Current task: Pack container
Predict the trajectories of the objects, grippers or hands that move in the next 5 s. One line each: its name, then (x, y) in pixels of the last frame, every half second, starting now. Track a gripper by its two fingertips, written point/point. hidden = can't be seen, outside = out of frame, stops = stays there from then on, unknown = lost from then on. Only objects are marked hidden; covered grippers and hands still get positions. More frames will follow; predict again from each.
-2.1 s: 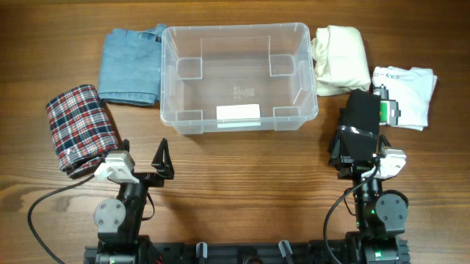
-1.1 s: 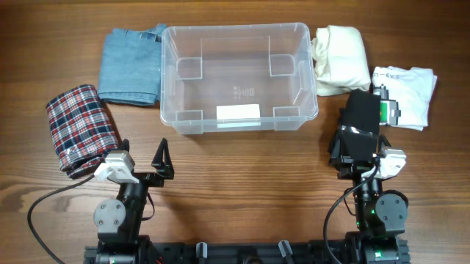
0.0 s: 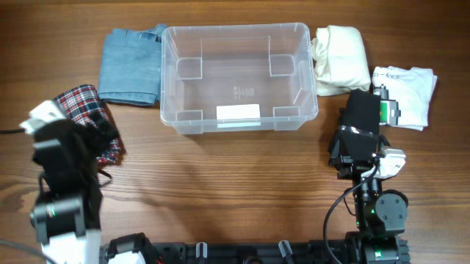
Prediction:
folded plaid cloth: (83, 131) (83, 131) (83, 131) (82, 96) (128, 63) (200, 50) (201, 62) (201, 72) (201, 78) stops
robot's left gripper: (57, 138)/(95, 113) (32, 155)/(46, 125) (52, 149)/(67, 125) (81, 128)/(82, 126) (118, 41)/(120, 40) (211, 58)/(213, 57) (198, 60)/(201, 58) (180, 64)/(214, 51) (84, 63)/(115, 39) (79, 83)/(102, 62) (109, 78)/(126, 66)

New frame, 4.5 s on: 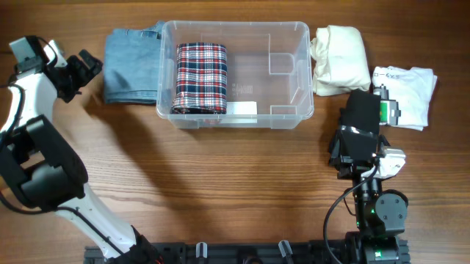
folded blue jeans: (134, 65) (134, 65) (129, 61) (102, 43) (218, 49) (270, 57) (265, 73) (261, 78) (263, 78) (255, 80) (254, 80)
robot's left gripper: (81, 82)/(104, 62) (110, 78)/(125, 68) (117, 77)/(118, 76) (86, 41)/(88, 40) (220, 43)/(222, 42) (266, 57)/(268, 56) (239, 86)/(271, 68) (231, 72)/(231, 72) (232, 89)/(233, 89) (188, 68)/(212, 64) (120, 90)/(157, 74)

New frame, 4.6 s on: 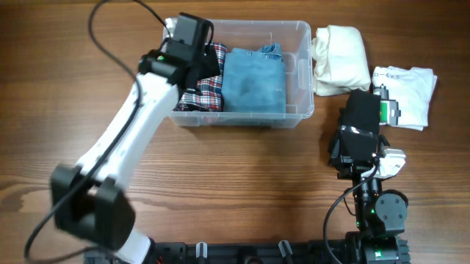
folded cream cloth: (341, 61) (341, 61) (341, 61) (341, 61) (341, 61) (341, 61) (341, 61) (341, 61) (341, 53) (318, 46) (253, 61)
robot's left gripper: (184, 65)/(211, 59) (108, 94)/(144, 75) (74, 111)/(108, 86) stops
robot's right gripper: (341, 132)/(379, 135) (338, 132)/(375, 135) (321, 135)/(349, 130) (317, 99)/(351, 102) (363, 84)/(385, 103) (371, 35)/(391, 52) (343, 57)/(364, 69) (343, 62)/(366, 71) (348, 66)/(350, 67) (354, 14)/(358, 14) (216, 63)/(220, 65)

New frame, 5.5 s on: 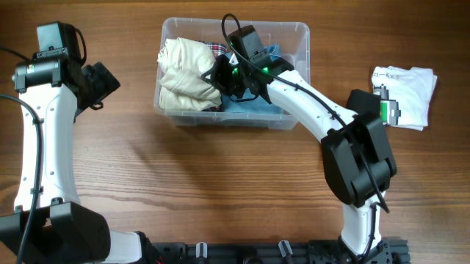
folded cream cloth: (189, 76) (196, 72) (202, 69) stops
taped black garment: (356, 131) (356, 131) (356, 131) (356, 131) (356, 131) (356, 131) (354, 131) (346, 129) (332, 124) (330, 122) (324, 121)
robot's right gripper: (205, 77)/(209, 80) (219, 65)/(224, 68) (211, 65)/(223, 69) (197, 80)/(198, 80) (202, 60)/(222, 58) (386, 50)/(412, 74) (354, 114)/(376, 134) (343, 118)/(353, 129) (349, 96)/(358, 100) (368, 99)/(383, 114) (323, 117)/(339, 128)

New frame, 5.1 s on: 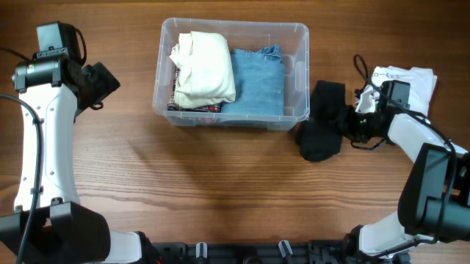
taped black garment: (323, 121) (315, 104) (287, 69) (278, 50) (272, 71) (273, 77) stops
white printed shirt: (403, 98) (403, 98) (403, 98) (403, 98) (403, 98) (403, 98) (403, 98) (403, 98) (403, 98) (400, 95) (394, 89)
robot's right gripper: (325, 121)/(333, 126) (348, 86)/(352, 87) (293, 67)/(296, 68) (289, 41)/(294, 42) (271, 69)/(287, 73) (253, 57)/(257, 58) (251, 62)/(276, 62) (389, 53)/(417, 76) (409, 107)/(428, 134) (402, 104)/(408, 113) (413, 83)/(429, 102)

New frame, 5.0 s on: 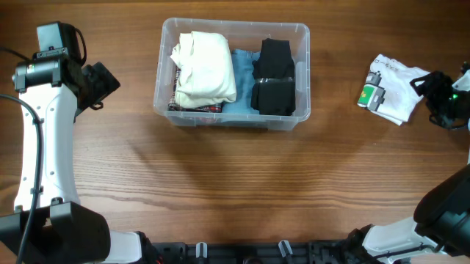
white printed shirt: (394, 89) (394, 89) (391, 93) (329, 41) (244, 67) (249, 69) (255, 71) stops
robot's right gripper: (413, 83)/(429, 102) (405, 96)/(420, 114) (402, 105)/(403, 106) (337, 44)/(338, 45) (249, 68)/(250, 68) (271, 53)/(290, 56) (264, 56)/(272, 57) (271, 78)/(277, 79) (251, 47)/(259, 48) (267, 55)/(275, 56) (264, 58)/(288, 61)

